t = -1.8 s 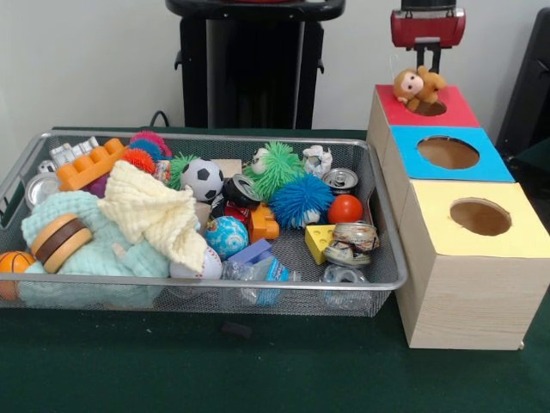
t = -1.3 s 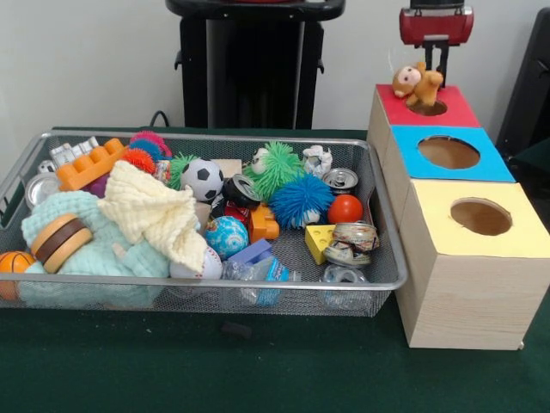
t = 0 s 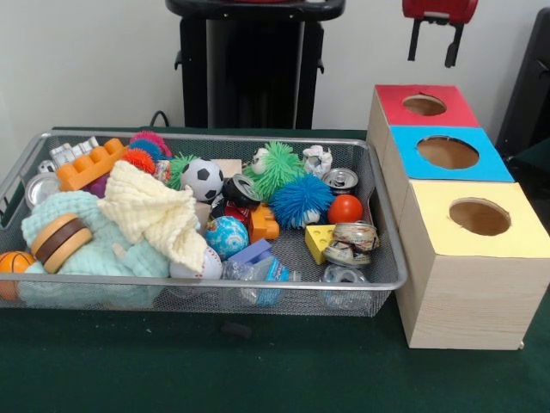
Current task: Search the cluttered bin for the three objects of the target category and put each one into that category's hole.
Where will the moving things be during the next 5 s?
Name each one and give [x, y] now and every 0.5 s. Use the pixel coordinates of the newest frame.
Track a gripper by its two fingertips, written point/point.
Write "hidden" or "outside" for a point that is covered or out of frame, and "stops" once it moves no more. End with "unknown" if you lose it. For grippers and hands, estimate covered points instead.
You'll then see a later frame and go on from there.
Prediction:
gripper: [440, 64]/[414, 61] [425, 71]/[395, 68] [415, 71]/[381, 67] [390, 77]/[354, 73] [310, 79]/[277, 74] [210, 78]/[180, 71] [222, 94]/[190, 90] [249, 100]/[216, 98] [232, 118]/[198, 116] [207, 158]/[170, 155] [184, 175]/[147, 172]

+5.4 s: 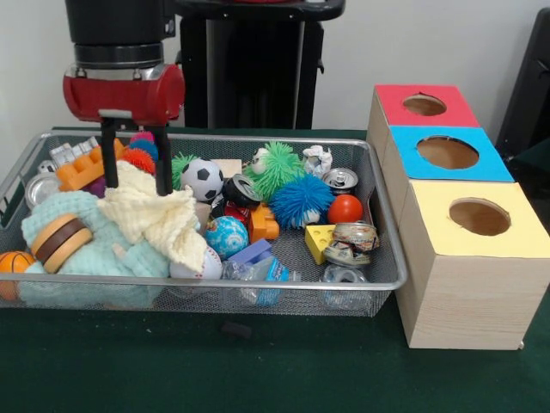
pale yellow cloth: [155, 213] [155, 213] [155, 213] [155, 214] [158, 215] [164, 220] [186, 215] [211, 221] [215, 225] stops
white baseball: [196, 268] [196, 268] [196, 268] [196, 268] [199, 269] [215, 269] [224, 270] stops
crushed plastic bottle with blue label: [257, 281] [257, 281] [257, 281] [257, 281] [260, 281] [276, 282] [284, 283] stops
gripper: [148, 197]/[111, 194] [132, 233]/[95, 230] [140, 250]/[106, 247] [153, 250]/[118, 248] [171, 255]/[137, 255] [176, 267]/[176, 267] [215, 249]/[215, 249] [278, 207]/[278, 207] [323, 170]/[323, 170] [333, 154]/[306, 156] [294, 159]/[267, 159]

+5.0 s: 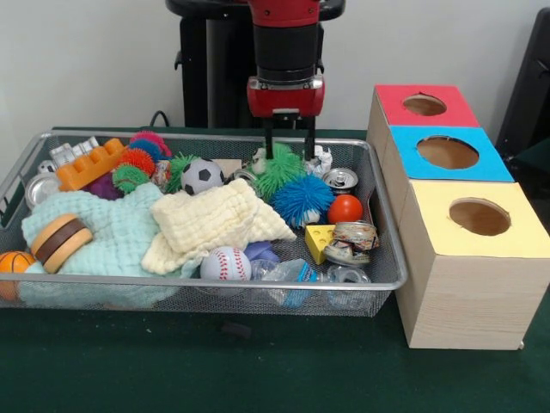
gripper: [304, 157]/[277, 157] [264, 173]/[235, 172] [238, 178]/[208, 176] [219, 180]/[190, 177] [235, 198]/[206, 196] [247, 203]/[220, 201] [237, 199]/[237, 199] [265, 194]/[238, 191] [276, 208]/[241, 203] [269, 213]/[233, 208] [256, 223]/[222, 218]

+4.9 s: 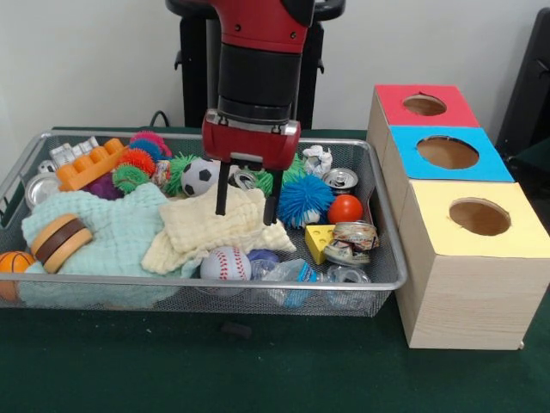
pale yellow cloth: [216, 227] [216, 227] [217, 231] [214, 225] [207, 209] [204, 187] [192, 183] [175, 191] [179, 190] [241, 184] [258, 184]
gripper: [259, 220]/[224, 215] [253, 241]/[220, 236] [232, 249]/[232, 249] [228, 236]/[228, 236] [198, 162]/[198, 162] [200, 108]/[200, 108] [186, 116]/[186, 116] [158, 133]/[158, 133] [170, 126]/[170, 126] [260, 120]/[260, 120] [292, 118]/[292, 118]

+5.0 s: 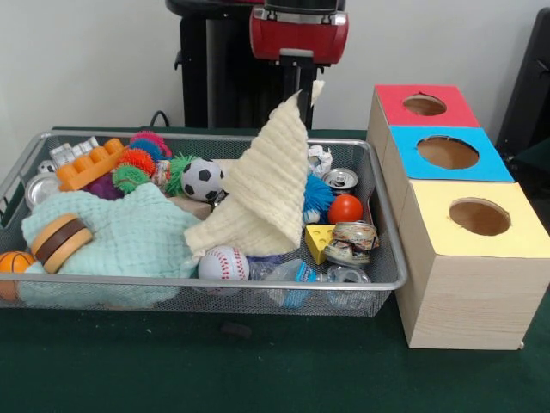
pale yellow cloth: [260, 184] [260, 171] [305, 143] [318, 146] [313, 193] stops
gripper: [292, 118]/[292, 118] [288, 104]/[288, 104] [316, 66]/[316, 66] [335, 56]/[327, 55] [335, 57]/[301, 54] [293, 67]/[260, 63] [216, 103]/[184, 98] [200, 133]/[167, 128] [201, 171]/[167, 167] [172, 210]/[138, 206] [122, 227]/[88, 222]

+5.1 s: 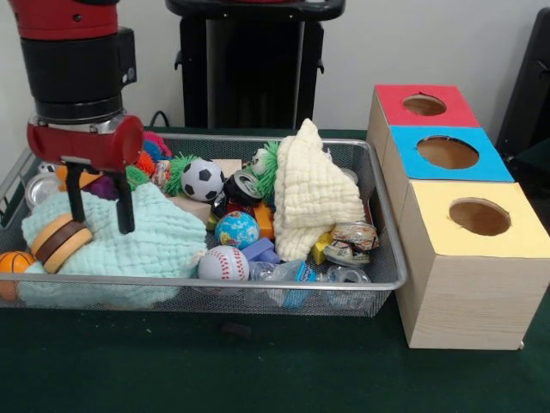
gripper: [118, 229]/[84, 224] [107, 238]/[71, 232] [124, 241]/[88, 237] [147, 239]/[112, 237] [166, 261]/[133, 259] [174, 273]/[153, 273] [159, 267]/[159, 267] [158, 188]/[158, 188] [175, 132]/[138, 129] [181, 155]/[145, 153] [178, 211]/[145, 210]

